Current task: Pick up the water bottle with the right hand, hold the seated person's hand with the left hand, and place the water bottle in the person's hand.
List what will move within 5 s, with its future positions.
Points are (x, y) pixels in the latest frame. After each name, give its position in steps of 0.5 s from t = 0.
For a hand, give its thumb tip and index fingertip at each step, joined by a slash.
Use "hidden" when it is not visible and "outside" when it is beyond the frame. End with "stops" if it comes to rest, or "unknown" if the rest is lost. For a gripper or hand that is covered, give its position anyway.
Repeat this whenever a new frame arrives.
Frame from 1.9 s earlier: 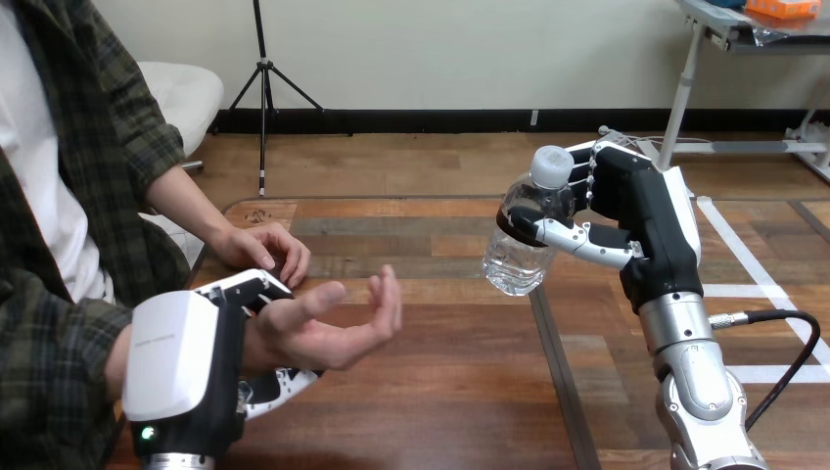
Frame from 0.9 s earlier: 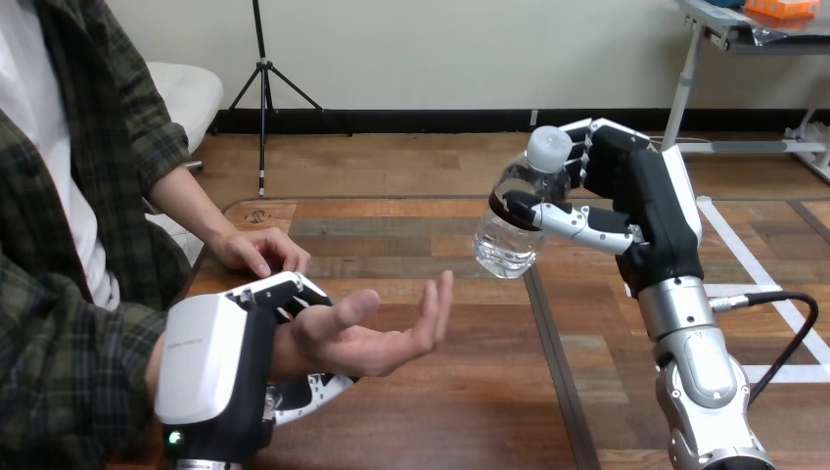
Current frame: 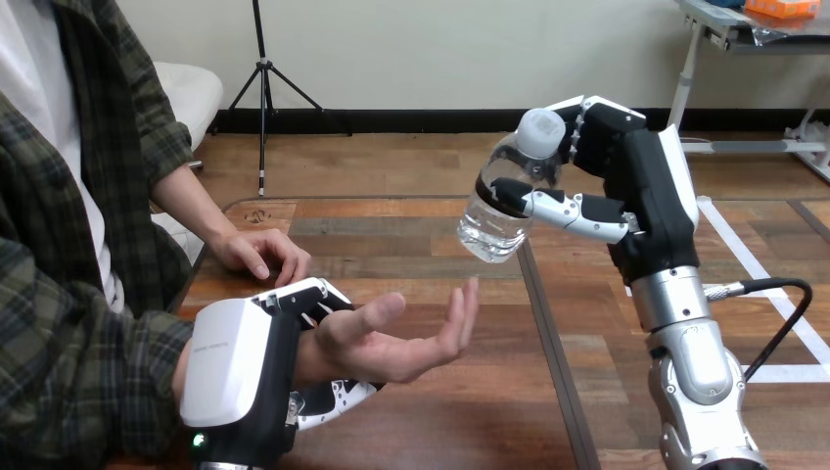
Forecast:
clear water bottle with white cap: (510, 188) (494, 201) (490, 208) (488, 219) (484, 231) (482, 245) (481, 263) (479, 277) (476, 284) stops
left robot hand: (385, 380)/(358, 316) (394, 384)/(366, 318) (401, 385)/(371, 319) (406, 384)/(376, 318) (410, 384)/(378, 317) (413, 383)/(381, 317) (414, 383)/(383, 318) (415, 384)/(383, 318) (417, 382)/(383, 314) (419, 378)/(387, 308) (422, 374)/(390, 302)
right robot hand: (492, 188)/(517, 135) (479, 205)/(504, 147) (473, 213)/(500, 153) (468, 223)/(494, 163) (466, 235)/(491, 172) (464, 250)/(488, 184) (463, 269)/(485, 202) (462, 287)/(481, 219) (456, 300)/(474, 227) (456, 304)/(472, 229) (455, 308)/(470, 230)
human hand on the right: (403, 301)/(473, 278) (416, 304)/(485, 288) (425, 302)/(494, 290) (431, 300)/(502, 290) (435, 298)/(505, 288) (438, 295)/(509, 288) (440, 295)/(510, 296) (441, 292)/(510, 310) (440, 278)/(517, 326) (444, 257)/(517, 329) (447, 236)/(517, 331)

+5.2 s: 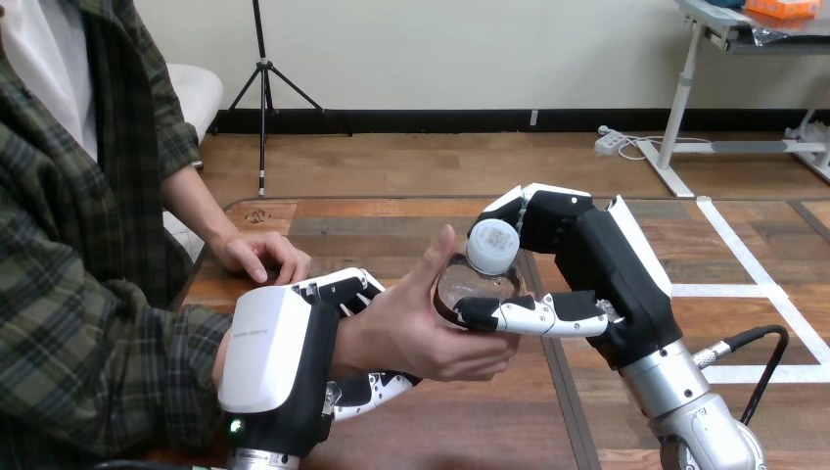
clear water bottle with white cap: (475, 286) (474, 285) (473, 285) (473, 286) (471, 286) (470, 286) (467, 278) (468, 274) (474, 285) (461, 274) (430, 248)
left robot hand: (423, 373)/(392, 300) (423, 372)/(392, 298) (423, 371)/(392, 297) (423, 371)/(392, 297) (423, 371)/(393, 296) (423, 370)/(395, 294) (432, 377)/(406, 275) (445, 392)/(420, 254) (475, 420)/(437, 242) (496, 426)/(447, 233) (504, 419)/(445, 221)
right robot hand: (455, 310)/(469, 231) (454, 310)/(467, 230) (453, 309)/(466, 230) (453, 310)/(465, 230) (452, 310)/(464, 230) (449, 310)/(462, 231) (451, 305)/(460, 203) (453, 300)/(459, 169) (453, 298)/(466, 155) (461, 288)/(476, 146) (466, 276)/(486, 139)
human hand on the right: (449, 227)/(517, 332) (449, 227)/(516, 332) (449, 227)/(515, 333) (449, 228)/(514, 334) (448, 229)/(513, 334) (446, 230)/(511, 334) (442, 225)/(508, 325) (441, 225)/(506, 319) (454, 240)/(504, 321) (444, 243)/(483, 305) (413, 223)/(454, 267)

